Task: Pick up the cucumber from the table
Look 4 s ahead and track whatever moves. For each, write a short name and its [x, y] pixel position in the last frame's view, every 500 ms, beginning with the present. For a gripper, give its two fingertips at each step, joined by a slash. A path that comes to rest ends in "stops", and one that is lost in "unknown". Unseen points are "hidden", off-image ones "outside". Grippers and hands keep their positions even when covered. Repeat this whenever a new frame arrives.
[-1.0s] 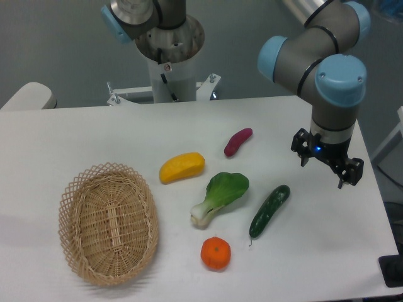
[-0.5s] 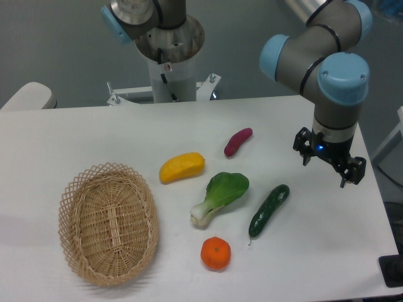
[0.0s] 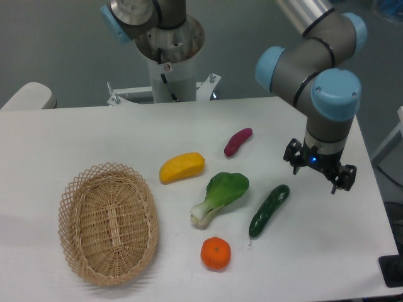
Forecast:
dark green cucumber: [269, 210] [269, 210] [269, 210] [269, 210] [269, 210] [273, 215] [289, 200] [306, 184] [322, 169]
gripper: [333, 189]/[298, 172] [320, 206]/[285, 192] [304, 215]/[273, 199] [291, 209]/[262, 193] [286, 210]/[263, 198] [281, 208]/[275, 205] [296, 199]/[290, 195] [324, 171]/[318, 167] [331, 164]/[325, 160]

